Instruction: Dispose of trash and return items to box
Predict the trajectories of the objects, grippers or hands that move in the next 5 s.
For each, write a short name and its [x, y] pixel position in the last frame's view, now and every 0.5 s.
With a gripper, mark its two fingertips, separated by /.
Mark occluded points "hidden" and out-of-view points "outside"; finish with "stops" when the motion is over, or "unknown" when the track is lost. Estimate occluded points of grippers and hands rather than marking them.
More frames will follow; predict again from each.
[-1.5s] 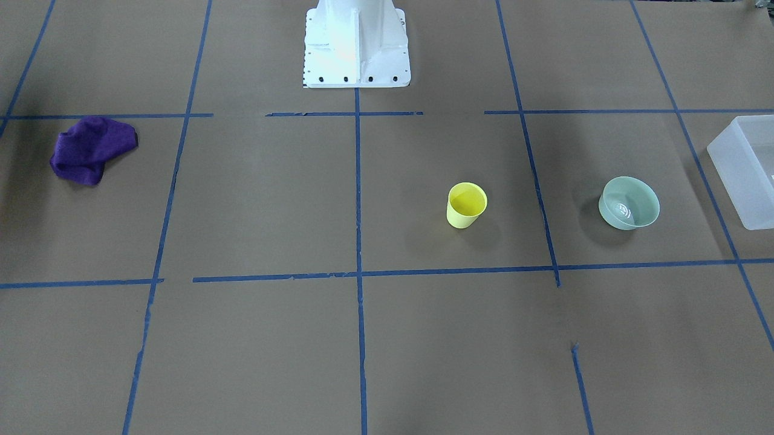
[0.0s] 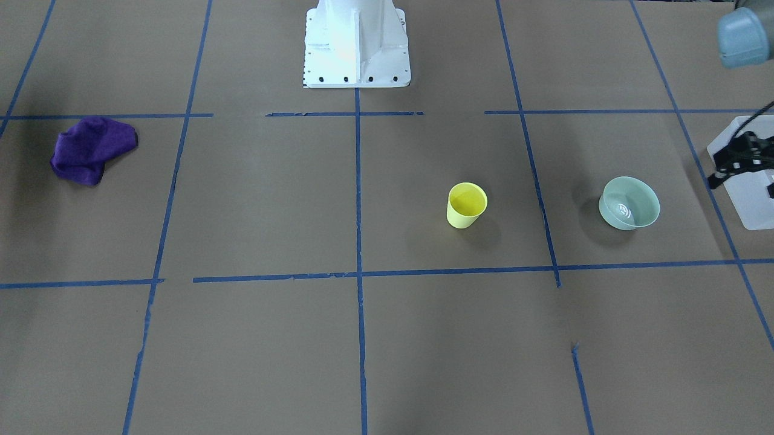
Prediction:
robot's left gripper: [771, 194]/[716, 186] [579, 175]/[534, 165] [514, 182]/[472, 174] [509, 189]/[468, 181] [509, 200]/[468, 192] [507, 210]/[469, 201] [497, 211]/[467, 205] [474, 203]/[473, 203] [570, 212]/[568, 212] outside outside
robot's right gripper: outside outside outside outside outside outside outside outside [18, 179]/outside [79, 166]/[37, 173] [100, 164]/[59, 171]

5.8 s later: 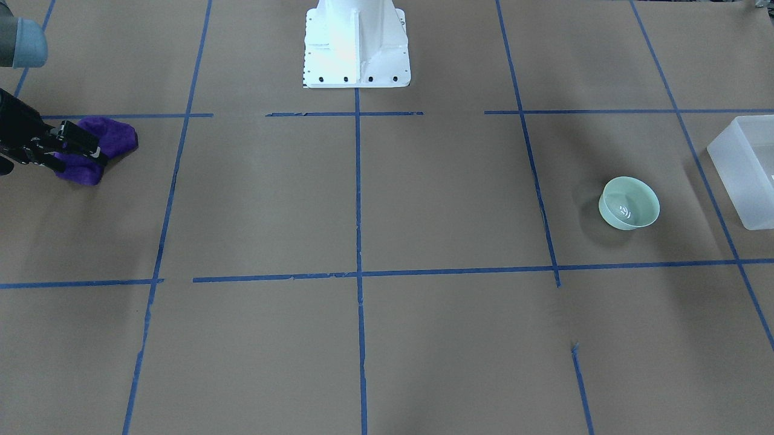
purple cloth: [92, 149] [92, 149] [92, 149] [93, 149] [97, 151] [100, 152] [69, 154] [36, 156] [6, 157] hidden hidden
robot's left gripper: outside outside outside/[773, 166] outside/[770, 157] outside [719, 185]/[681, 179] [683, 206]/[648, 204] [662, 218]/[639, 216] [643, 217]/[642, 217] [630, 209]/[629, 209] [689, 214]/[687, 213]
robot's right gripper: [105, 162]/[65, 169] [94, 149]/[54, 154] [81, 144]/[40, 144] [95, 149]/[53, 147] [92, 153]/[56, 151] [83, 148]/[80, 148] [49, 146]/[47, 146] outside outside outside outside

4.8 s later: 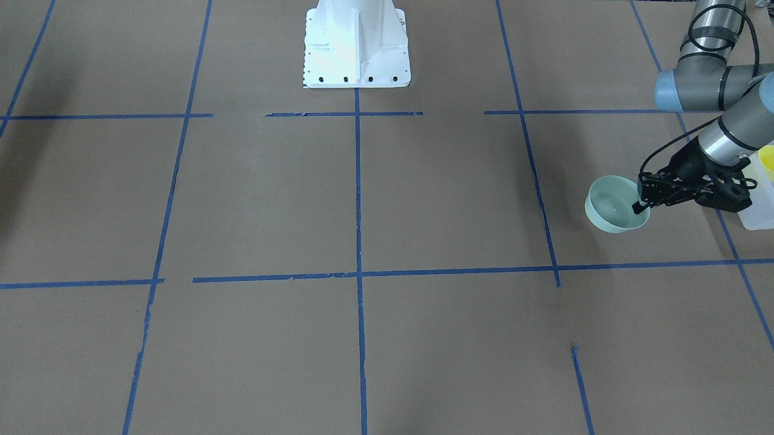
robot's left gripper: [653, 214]/[651, 213] [760, 206]/[758, 205] outside outside outside outside outside outside outside/[763, 129] outside/[731, 131] outside/[749, 121]

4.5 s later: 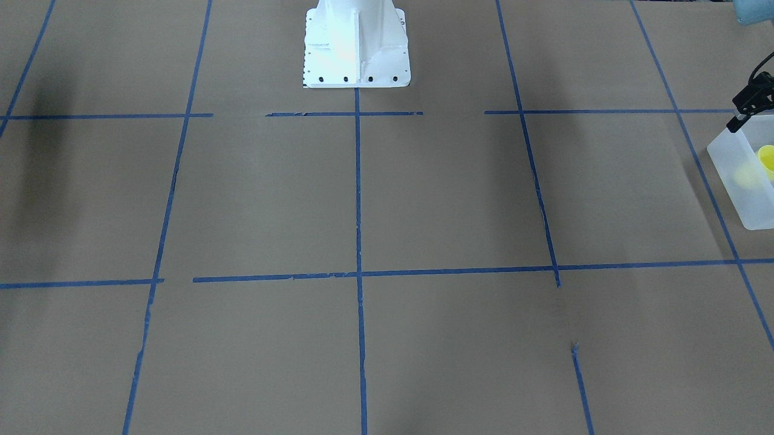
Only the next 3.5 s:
robot's left gripper: outside/[731, 131] outside/[750, 121] outside outside outside stops

